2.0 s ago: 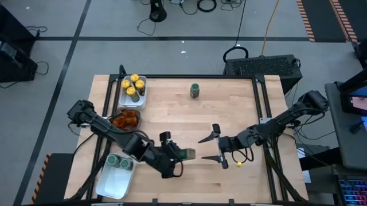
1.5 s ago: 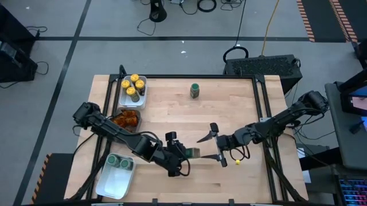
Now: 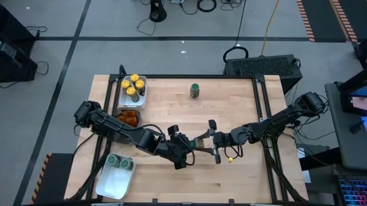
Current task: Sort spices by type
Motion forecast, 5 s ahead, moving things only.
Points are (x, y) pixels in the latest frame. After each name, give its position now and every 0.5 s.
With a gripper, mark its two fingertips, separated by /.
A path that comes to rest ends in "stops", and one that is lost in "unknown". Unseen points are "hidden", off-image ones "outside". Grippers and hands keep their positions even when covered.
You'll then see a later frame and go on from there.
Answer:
green-capped spice jar: (194, 144) (194, 145) (202, 143) (207, 143) (208, 144) (208, 144) (206, 143) stops
robot's left gripper: (190, 141)/(192, 150) (188, 142)/(189, 156) (174, 134)/(178, 149) (188, 144)/(190, 161) (201, 143)/(197, 153) (201, 143)/(197, 150) (202, 140)/(200, 145) (204, 139)/(201, 144) stops
robot's right gripper: (195, 148)/(194, 139) (196, 148)/(195, 140) (202, 147)/(201, 139) (221, 142)/(217, 133) (220, 144)/(216, 135) (216, 146)/(213, 137) (212, 145)/(211, 137) (211, 146)/(210, 138) (211, 145)/(209, 136) stops

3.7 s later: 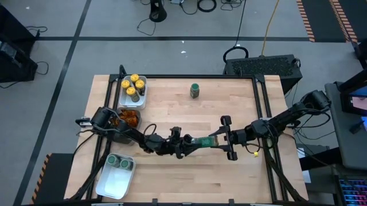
green-capped spice jar: (204, 142) (204, 142) (204, 142) (205, 142) (200, 141) (164, 148) (145, 173) hidden hidden hidden hidden
robot's left gripper: (204, 140)/(201, 145) (205, 141)/(202, 146) (204, 142)/(203, 145) (204, 141)/(203, 145) (200, 138)/(200, 145) (164, 142)/(165, 150) (144, 167)/(146, 176) (112, 175)/(118, 183) (105, 176)/(112, 182) (103, 175)/(110, 181) (103, 174)/(111, 179)
robot's right gripper: (211, 146)/(210, 137) (211, 145)/(209, 136) (211, 146)/(209, 137) (211, 147)/(209, 133) (223, 142)/(220, 127) (220, 145)/(216, 130) (218, 145)/(214, 130) (216, 141)/(213, 127) stops

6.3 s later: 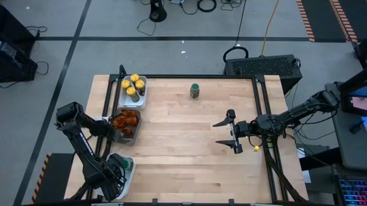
green-capped spice jar: (195, 91) (195, 91) (195, 91) (195, 91) (195, 91) (195, 91) (195, 91) (195, 91) (195, 91) (195, 91) (191, 98)
robot's left gripper: (107, 169)/(113, 175) (106, 169)/(114, 175) (104, 169)/(113, 178) (105, 164)/(114, 173) (146, 131)/(152, 143) (157, 127)/(160, 138) (159, 132)/(159, 145) (159, 135)/(157, 149) stops
robot's right gripper: (216, 141)/(213, 127) (216, 141)/(213, 127) (215, 141)/(213, 127) (210, 131)/(211, 117) (202, 104)/(206, 93) (195, 90)/(200, 81) (189, 87)/(194, 79) (189, 89)/(194, 81) (189, 91)/(194, 83) (188, 91)/(194, 84) (188, 94)/(191, 89)

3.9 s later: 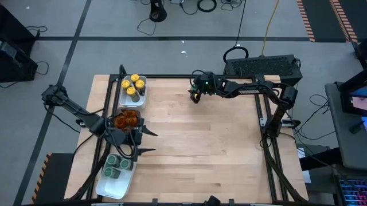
green-capped spice jar: (195, 91) (195, 91) (193, 95) (185, 113) (179, 137) (184, 158) (189, 165) stops
robot's left gripper: (158, 136)/(156, 150) (157, 136)/(155, 149) (158, 134)/(156, 147) (158, 135)/(156, 148) (158, 135)/(156, 148) (160, 135)/(158, 149) (167, 142)/(166, 155) (172, 148)/(169, 162) (175, 151)/(173, 164) (192, 157)/(191, 170) (194, 157)/(194, 170)
robot's right gripper: (189, 90)/(194, 82) (188, 91)/(194, 83) (189, 91)/(193, 87) (181, 111)/(183, 105) (175, 139)/(175, 132) (181, 161)/(180, 153) (186, 169)/(184, 161) (186, 170)/(183, 160) (191, 167)/(187, 155) (202, 158)/(200, 145) (203, 157)/(202, 144)

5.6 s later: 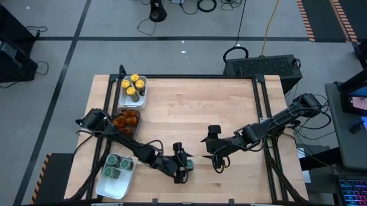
green-capped spice jar: (189, 164) (189, 164) (189, 164) (189, 164) (189, 164) (187, 164) (161, 169) (134, 173) (121, 175) stops
robot's left gripper: (193, 157)/(193, 169) (194, 159)/(195, 171) (192, 157)/(193, 170) (192, 157)/(192, 170) (192, 158)/(192, 171) (192, 160)/(192, 169) (169, 164)/(168, 175) (131, 168)/(133, 177) (120, 170)/(123, 179) (122, 170)/(126, 177) (123, 169)/(127, 177)
robot's right gripper: (203, 156)/(201, 143) (203, 156)/(201, 143) (203, 155)/(201, 143) (203, 155)/(201, 143) (203, 155)/(201, 143) (203, 155)/(201, 143) (203, 156)/(201, 143) (200, 154)/(199, 141) (197, 150)/(196, 137) stops

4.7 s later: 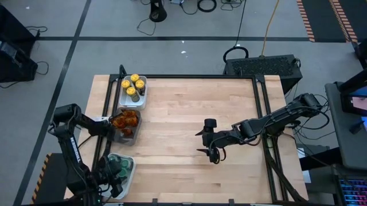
robot's left gripper: (123, 169)/(126, 177) (121, 170)/(125, 178) (120, 169)/(125, 179) (121, 166)/(125, 178) (139, 158)/(141, 171) (147, 151)/(148, 162) (145, 158)/(145, 160) (140, 161)/(140, 161) (136, 158)/(136, 158) (157, 144)/(157, 144) (162, 124)/(162, 124)
robot's right gripper: (197, 149)/(196, 136) (197, 149)/(196, 136) (197, 149)/(196, 136) (196, 147)/(195, 134) (196, 147)/(195, 134) (197, 147)/(196, 134) (197, 147)/(196, 134) (197, 147)/(196, 134) (197, 147)/(196, 134) (195, 147)/(193, 134) (196, 135)/(194, 123)

